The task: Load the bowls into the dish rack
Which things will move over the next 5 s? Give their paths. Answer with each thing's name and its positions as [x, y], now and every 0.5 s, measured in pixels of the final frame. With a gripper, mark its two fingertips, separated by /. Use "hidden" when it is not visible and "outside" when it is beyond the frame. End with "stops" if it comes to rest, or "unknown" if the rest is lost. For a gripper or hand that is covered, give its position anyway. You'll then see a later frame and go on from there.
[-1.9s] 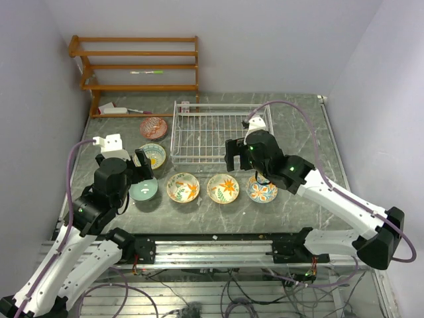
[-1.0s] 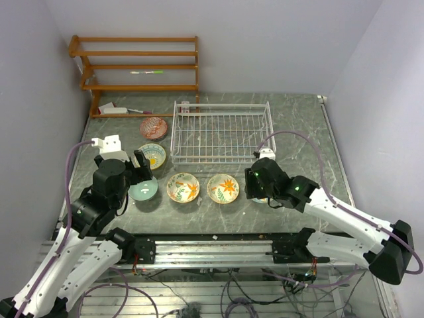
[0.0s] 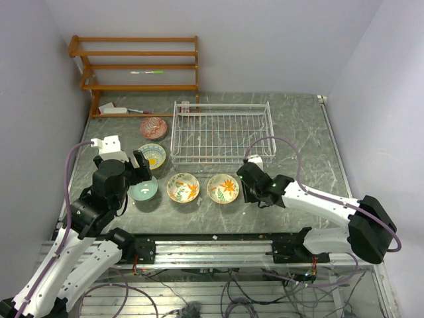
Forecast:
blue and orange patterned bowl: hidden hidden [230, 159] [215, 136] [197, 121] [187, 119] [185, 120] [185, 119] [190, 119] [195, 123] [195, 124]
robot's right gripper: [246, 195]/[254, 193] [251, 190]/[253, 190] [234, 167]/[236, 166] [210, 137]/[211, 136] [197, 114]/[198, 114] [190, 113]/[191, 114] [188, 116]/[188, 116] [190, 113]/[191, 114] [195, 116]/[197, 119] [198, 121]/[205, 127] [200, 122]/[212, 129]

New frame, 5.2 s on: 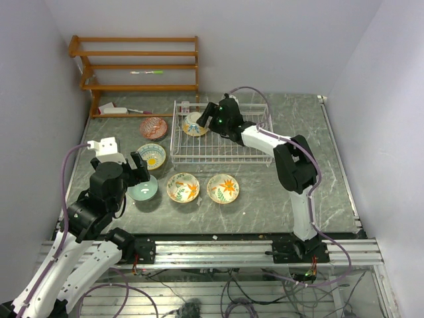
cream bowl with orange flower: [223, 189] [223, 189] [223, 189] [223, 189] [223, 189] hidden [224, 185] [208, 160] [204, 138] [205, 123] [206, 122]
robot's right gripper: [198, 122]/[212, 128] [191, 123]/[206, 127] [189, 126]/[204, 129] [191, 134]/[212, 130] [213, 195]/[227, 187] [213, 204]/[222, 197] [218, 195]/[219, 194] [204, 161]/[205, 160] [203, 117]/[204, 117] [207, 113]/[207, 114] [208, 118]/[208, 119]

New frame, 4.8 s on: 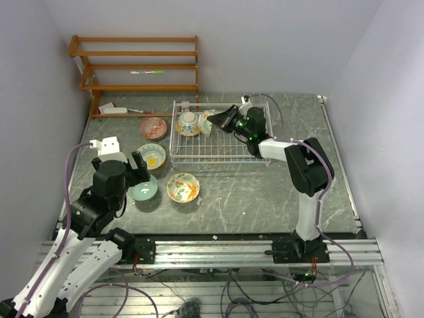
cream bowl with orange flower: [206, 123] [210, 121] [217, 121] [218, 124] stops
cream bowl with orange and green leaves: [183, 187] [183, 187] [183, 187] [183, 187] [183, 187] [183, 187] [183, 187] hidden [183, 174] [205, 146] [226, 131]
robot's left gripper: [120, 167]/[144, 163] [120, 167]/[144, 163] [120, 167]/[145, 163] [120, 167]/[144, 163] [120, 167]/[144, 163] [108, 169]/[133, 161] [99, 172]/[123, 162] stops
robot's right gripper: [208, 118]/[209, 119] [210, 117]/[211, 118] [217, 129]/[219, 131] [217, 126]/[225, 134] [215, 121]/[229, 128] [178, 173]/[193, 162] [174, 209]/[183, 196] [176, 197]/[176, 196] [178, 188]/[179, 187] [209, 135]/[210, 135] [234, 125]/[234, 125]

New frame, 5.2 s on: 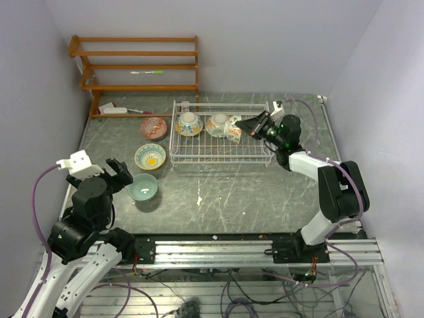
cream bowl with orange and green leaves: [233, 129] [237, 128] [238, 122] [240, 121] [242, 119] [242, 118] [239, 117] [239, 117] [239, 117] [243, 119] [251, 124]
robot's right gripper: [236, 123]/[237, 123] [241, 118]/[241, 119] [243, 116]/[243, 116] [245, 114]/[246, 116] [248, 113]/[249, 115] [252, 114]/[253, 116] [253, 115]/[256, 119] [251, 111]/[258, 115] [244, 102]/[251, 105] [250, 107]/[257, 110] [255, 115]/[261, 118]

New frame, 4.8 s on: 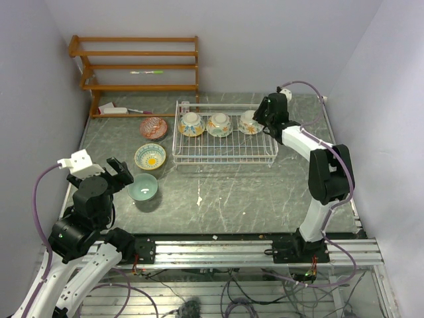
pale green bowl: [143, 187] [143, 187] [143, 187] [143, 187] [143, 187] [143, 187] [143, 187] [143, 187] [146, 185] [160, 179] [171, 142]
robot's left gripper: [100, 172]/[123, 162] [99, 172]/[123, 162] [99, 172]/[123, 162] [82, 181]/[103, 166] [73, 187]/[93, 170] stops
robot's right gripper: [255, 113]/[262, 116] [255, 116]/[262, 118] [218, 120]/[233, 119] [160, 172]/[170, 160] [140, 199]/[146, 184] [140, 208]/[143, 194] [140, 204]/[142, 195] [140, 203]/[142, 195] [139, 195]/[139, 194] [152, 185]/[152, 184] [170, 135]/[170, 135]

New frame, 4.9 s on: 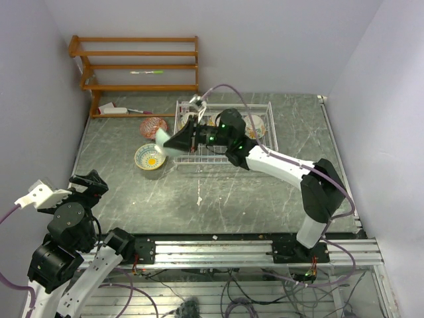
pale green bowl: [168, 143] [190, 135] [191, 136] [194, 135] [198, 134] [201, 136] [206, 138] [208, 139] [209, 141] [208, 142] [197, 145]
robot's right gripper: [165, 143]/[165, 143] [187, 130]/[188, 130] [190, 128]/[191, 129] [195, 127]/[196, 128] [202, 127]/[203, 128] [205, 129]/[206, 131] [207, 136]/[214, 143] [203, 136]/[218, 145] [205, 138]/[222, 146] [202, 140]/[222, 143] [192, 144]/[211, 144]

